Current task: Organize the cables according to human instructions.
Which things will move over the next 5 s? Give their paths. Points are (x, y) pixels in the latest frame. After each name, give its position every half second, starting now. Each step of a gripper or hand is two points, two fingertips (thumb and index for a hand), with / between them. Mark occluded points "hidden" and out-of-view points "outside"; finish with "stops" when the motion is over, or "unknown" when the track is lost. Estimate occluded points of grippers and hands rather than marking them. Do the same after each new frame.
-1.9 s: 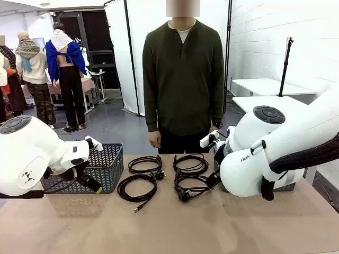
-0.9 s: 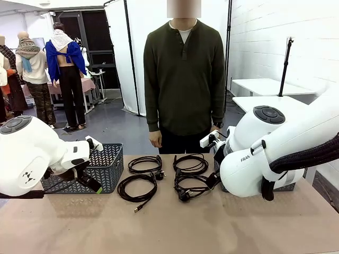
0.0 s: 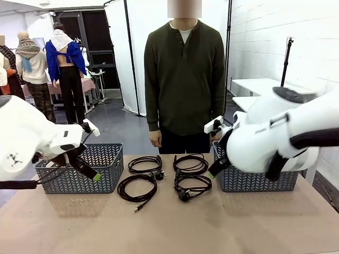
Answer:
hand on the left: (160, 145)/(158, 147) (161, 146)/(159, 147) (161, 146)/(159, 147) (163, 146)/(160, 147) (167, 145)/(165, 147) (169, 144)/(166, 146) (170, 143)/(168, 145) (168, 143)/(166, 145) (163, 144)/(161, 146) stops
hand on the right: (210, 141)/(213, 143) (210, 142)/(213, 144) (210, 142)/(213, 144) (216, 140)/(219, 142) (237, 134)/(246, 135) (238, 136)/(246, 137) (240, 137)/(247, 139) (239, 138)/(248, 139) (239, 138)/(248, 139) stops
robot's left gripper: (98, 179)/(84, 166) (88, 168)/(81, 155) (83, 163)/(78, 151) stops
robot's right gripper: (227, 166)/(210, 177) (235, 152)/(224, 164) (239, 150)/(230, 161) (240, 150)/(231, 161) (241, 149)/(231, 161) (241, 149)/(231, 161) (241, 149)/(231, 161) (241, 149)/(231, 161) (233, 147)/(219, 155) (215, 146)/(197, 151) (202, 154)/(183, 160)

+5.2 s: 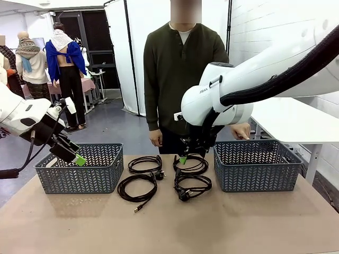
robot's right gripper: (201, 157)/(182, 163) (201, 157)/(182, 163) (200, 157)/(181, 163) (190, 161)/(169, 163) (191, 168)/(170, 170) (191, 173)/(170, 174) (190, 173)/(169, 173) (190, 173)/(169, 174) (189, 175)/(168, 175) (188, 179)/(167, 179) (191, 183)/(170, 184)

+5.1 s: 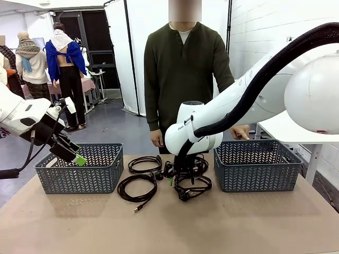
coiled black power cable with plug: (192, 187) (192, 187) (192, 187) (192, 187) (193, 187) (194, 187) (196, 186) (196, 184) (195, 178) (199, 161) (205, 146)
hand on the right: (236, 138)/(248, 139) (236, 138)/(248, 139) (236, 138)/(248, 139) (236, 138)/(248, 139) (236, 138)/(248, 139) (236, 138)/(248, 139) (236, 138)/(248, 139) (236, 138)/(248, 139) (236, 138)/(247, 139) (223, 139)/(229, 141) (213, 140)/(216, 142)
robot's right gripper: (191, 184)/(170, 184) (193, 186)/(172, 187) (193, 185)/(172, 186) (193, 185)/(172, 186) (194, 185)/(173, 187) (193, 186)/(174, 188) (185, 186)/(177, 187) (182, 187)/(179, 187) (179, 178)/(176, 178) (180, 165)/(177, 167) (198, 150)/(195, 152)

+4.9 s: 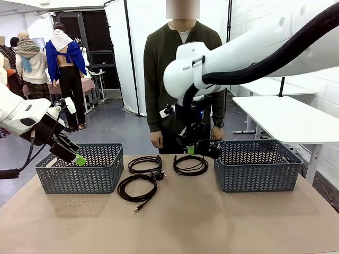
coiled black power cable with plug: (202, 147) (214, 144) (217, 145) (225, 142) (243, 138) (248, 140) (252, 142) (252, 151) (252, 171) (252, 175) (252, 175)
robot's right gripper: (194, 152)/(191, 154) (211, 151)/(210, 153) (211, 151)/(210, 153) (219, 148)/(218, 150) (242, 144)/(242, 145) (250, 146)/(250, 148) (251, 149)/(251, 151) (249, 148)/(251, 151) (248, 143)/(251, 153) stops

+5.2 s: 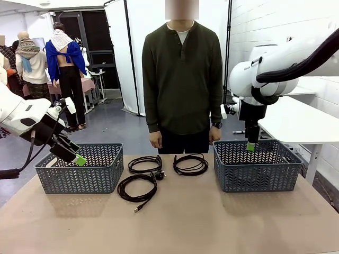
hand on the left: (161, 146)/(159, 148) (160, 146)/(158, 148) (160, 146)/(158, 148) (160, 146)/(158, 148) (162, 146)/(159, 148) (164, 146)/(162, 148) (167, 144)/(165, 146) (170, 143)/(168, 145) (169, 144)/(167, 146) (162, 146)/(160, 147) (159, 146)/(156, 148)
hand on the right: (210, 143)/(213, 144) (210, 143)/(213, 144) (210, 143)/(213, 144) (210, 142)/(213, 144) (215, 141)/(218, 143) (230, 138)/(238, 139) (238, 137)/(250, 139) (238, 139)/(250, 140) stops
robot's right gripper: (248, 139)/(250, 150) (237, 132)/(233, 143) (214, 137)/(207, 151) (204, 148)/(197, 162) (205, 147)/(197, 161) (205, 147)/(197, 161) (205, 147)/(197, 161) (205, 147)/(197, 161) (205, 147)/(197, 161) (204, 146)/(196, 159) (202, 138)/(189, 145)

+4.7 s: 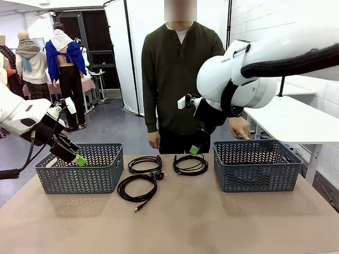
robot's right gripper: (203, 143)/(193, 154) (200, 136)/(185, 141) (193, 136)/(176, 141) (191, 139)/(174, 143) (191, 138)/(173, 142) (190, 143)/(171, 145) (188, 150)/(170, 151) (189, 154)/(171, 155) (189, 155)/(171, 156) (189, 156)/(171, 157) (189, 159)/(171, 158)

